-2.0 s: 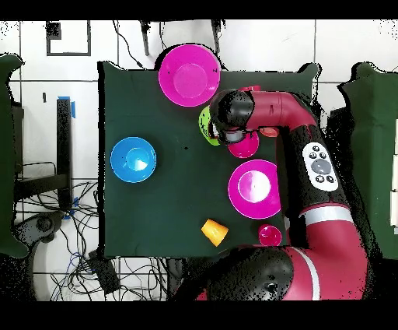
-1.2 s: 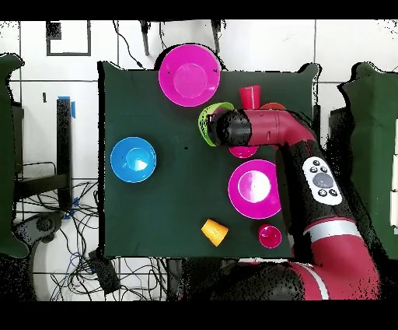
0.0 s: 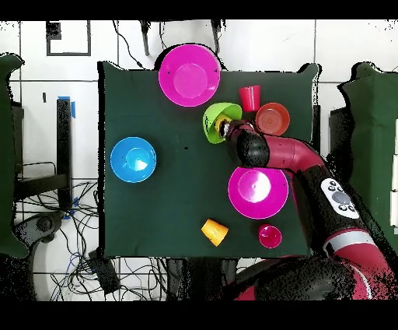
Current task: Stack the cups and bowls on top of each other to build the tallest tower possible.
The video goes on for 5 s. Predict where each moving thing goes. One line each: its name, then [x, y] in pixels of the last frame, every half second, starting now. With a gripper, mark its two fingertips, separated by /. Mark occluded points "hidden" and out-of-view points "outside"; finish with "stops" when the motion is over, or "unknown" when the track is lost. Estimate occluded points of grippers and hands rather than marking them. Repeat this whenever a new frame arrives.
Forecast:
green bowl: [223, 123] [220, 123] [213, 123] [213, 123] [213, 131] [213, 138] [211, 138] [206, 135] [203, 136] stops
yellow cup: [226, 126] [221, 128] [208, 131] [206, 131] [206, 134] [206, 143] [210, 144] [207, 142] [207, 140] [208, 138] [207, 136]
gripper: [226, 120]/[238, 120] [228, 119]/[234, 119] [221, 129]/[221, 129] [218, 133]/[218, 133] [204, 145]/[204, 145] [196, 168]/[196, 168] [210, 161]/[210, 161] [226, 158]/[226, 158] [233, 130]/[233, 130] [229, 111]/[229, 111] [210, 104]/[210, 104]

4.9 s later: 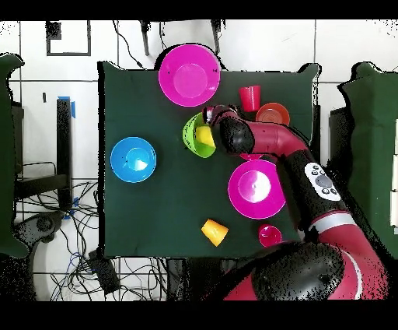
green bowl: [200, 135] [201, 141] [203, 151] [211, 159] [215, 160] [216, 156] [212, 145] [210, 138] stops
yellow cup: [208, 136] [206, 136] [205, 145] [211, 153] [215, 159] [216, 158] [208, 144] [210, 138] [216, 139] stops
small pink bowl: [251, 144] [251, 144] [251, 144] [251, 144] [251, 144] [251, 144] [252, 123] [252, 102] [246, 98] [241, 97] [240, 97]
red cup: [250, 98] [250, 98] [250, 98] [250, 98] [250, 98] [250, 98] [249, 89] [247, 78] [252, 72] [258, 67] hidden
orange-brown bowl: [272, 120] [272, 120] [272, 120] [272, 120] [272, 120] [272, 120] [278, 111] [282, 105] stops
gripper: [214, 104]/[214, 104] [195, 112]/[195, 112] [182, 136]/[182, 136] [181, 161]/[181, 161] [204, 182]/[204, 182] [235, 174]/[235, 174] [247, 138]/[247, 138] [251, 109]/[251, 109] [226, 103]/[226, 103] [189, 106]/[189, 106] [166, 109]/[166, 109]

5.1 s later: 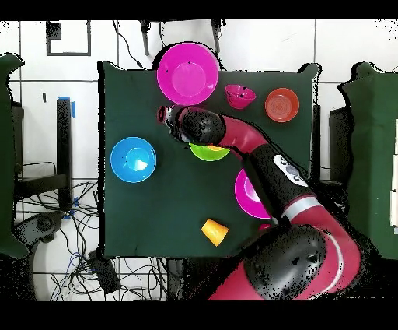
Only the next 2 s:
green bowl: [211, 138] [212, 138] [233, 138] [239, 136] [239, 135]
yellow cup: [216, 139] [217, 139] [236, 138] [242, 136] [242, 136]
gripper: [165, 111]/[165, 111] [175, 135]/[175, 135] [205, 148]/[205, 148] [229, 149]/[229, 149] [247, 148]/[247, 148]

